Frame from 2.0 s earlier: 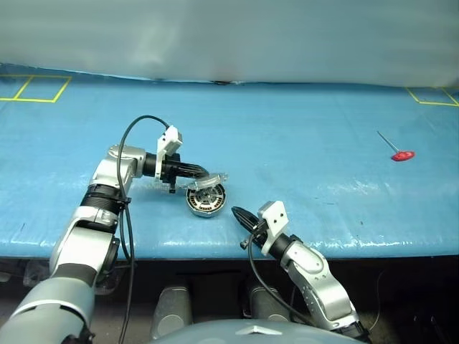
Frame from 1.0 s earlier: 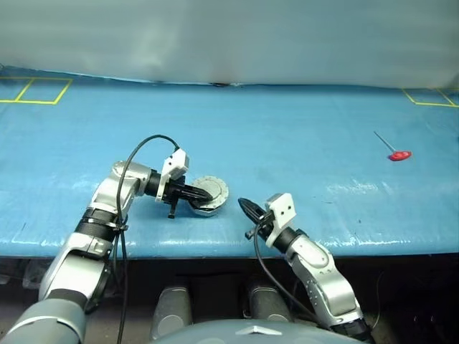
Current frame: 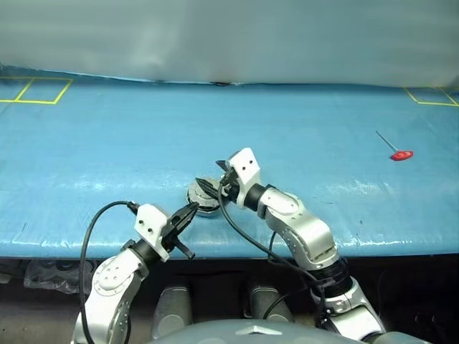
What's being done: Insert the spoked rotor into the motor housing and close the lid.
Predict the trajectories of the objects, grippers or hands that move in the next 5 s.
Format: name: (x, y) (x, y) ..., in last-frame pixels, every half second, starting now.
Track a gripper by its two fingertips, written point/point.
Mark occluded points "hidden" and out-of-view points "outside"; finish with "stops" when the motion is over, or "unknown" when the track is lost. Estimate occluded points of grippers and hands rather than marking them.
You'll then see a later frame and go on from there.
round silver lid: (206, 193) (204, 195) (202, 195) (194, 199) (195, 196) (196, 192) stops
round motor housing with rotor: (206, 199) (204, 201) (202, 201) (200, 201) (199, 199) (199, 197) stops
left gripper: (197, 202)/(199, 205) (181, 204)/(183, 206) (176, 211)/(179, 213) (174, 214)/(176, 215) (174, 213)/(177, 215) (176, 213)/(179, 214) (177, 214)/(180, 216) (179, 215)/(182, 216) (179, 213)/(182, 214) (170, 197)/(173, 200) (179, 177)/(180, 180)
right gripper: (195, 178)/(216, 161) (189, 189)/(211, 170) (187, 202)/(209, 182) (184, 203)/(205, 185) (185, 201)/(205, 183) (186, 198)/(204, 181) stops

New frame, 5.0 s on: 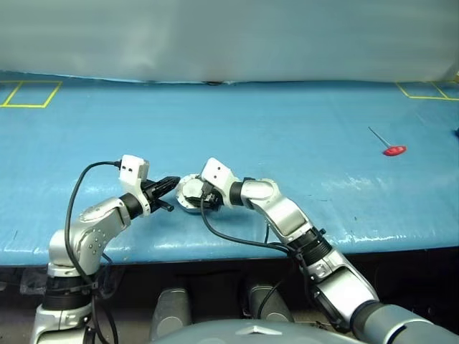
round silver lid: (194, 191) (195, 191) (197, 191) (201, 191) (204, 191) (204, 191) (204, 191) (204, 190) (203, 188) (201, 189) (199, 193)
left gripper: (179, 177)/(180, 180) (181, 178)/(182, 181) (185, 183)/(185, 186) (188, 184)/(188, 187) (190, 185)/(190, 188) (191, 185)/(191, 188) (191, 185)/(191, 188) (191, 185)/(190, 188) (188, 186)/(188, 189) stops
right gripper: (185, 197)/(203, 179) (186, 198)/(204, 179) (187, 198)/(204, 178) (201, 199)/(218, 181) (217, 200)/(235, 186) (213, 195)/(223, 198) (209, 192)/(218, 201) (207, 189)/(216, 200) (211, 184)/(215, 197) (211, 188)/(214, 199) (208, 197)/(212, 205)

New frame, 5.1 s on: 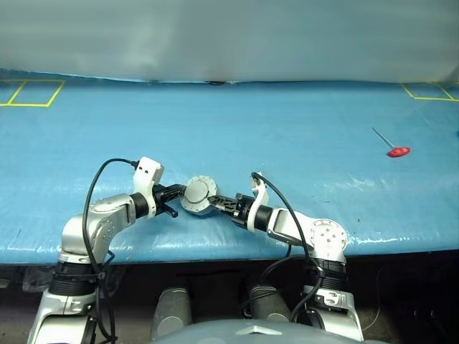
round silver lid: (199, 193) (195, 188) (199, 190) (199, 173) (189, 166) (184, 167) (181, 171) (177, 176) (172, 181) stops
round motor housing with rotor: (200, 197) (196, 192) (199, 194) (199, 178) (191, 171) (186, 172) (182, 177) (179, 181) (174, 186) stops
left gripper: (186, 186)/(185, 190) (179, 184)/(180, 188) (148, 178)/(149, 183) (153, 184)/(155, 189) (166, 179)/(175, 195) (167, 182)/(178, 198) (169, 184)/(180, 200) (171, 187)/(183, 201) (171, 182)/(181, 198) (172, 181)/(180, 197) (174, 179)/(180, 196)
right gripper: (207, 199)/(212, 206) (205, 191)/(209, 201) (209, 193)/(212, 203) (209, 178)/(212, 188) (201, 170)/(205, 181) (196, 173)/(200, 183) (192, 178)/(197, 188) (189, 183)/(193, 193) (184, 188)/(189, 199) stops

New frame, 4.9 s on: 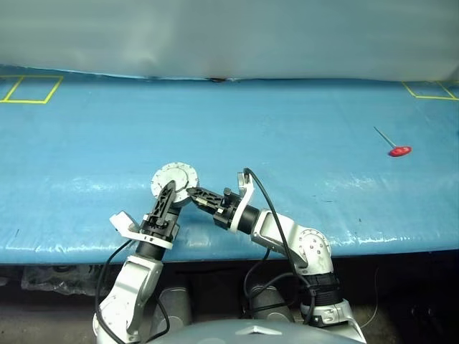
round silver lid: (174, 182) (175, 180) (156, 166) (159, 152) (163, 138) (161, 138) (155, 141) (151, 143) (149, 145) (152, 144) (155, 143)
round motor housing with rotor: (176, 186) (176, 184) (157, 170) (160, 156) (164, 142) (161, 142) (156, 144) (152, 147) (150, 149) (153, 148) (156, 147)
left gripper: (174, 180)/(180, 196) (175, 178)/(180, 194) (156, 163)/(162, 178) (160, 148)/(164, 163) (164, 133)/(166, 147) (164, 130)/(164, 147) (156, 130)/(159, 150) (150, 143)/(147, 161) (142, 163)/(140, 180) (139, 178)/(154, 189) (136, 193)/(169, 199)
right gripper: (186, 189)/(191, 199) (186, 188)/(193, 199) (189, 200)/(207, 193) (193, 203)/(213, 191) (196, 206)/(218, 189) (194, 207)/(217, 190) (193, 209)/(215, 192) (191, 210)/(213, 193) (196, 207)/(219, 191) (216, 200)/(241, 187) (237, 193)/(263, 182)

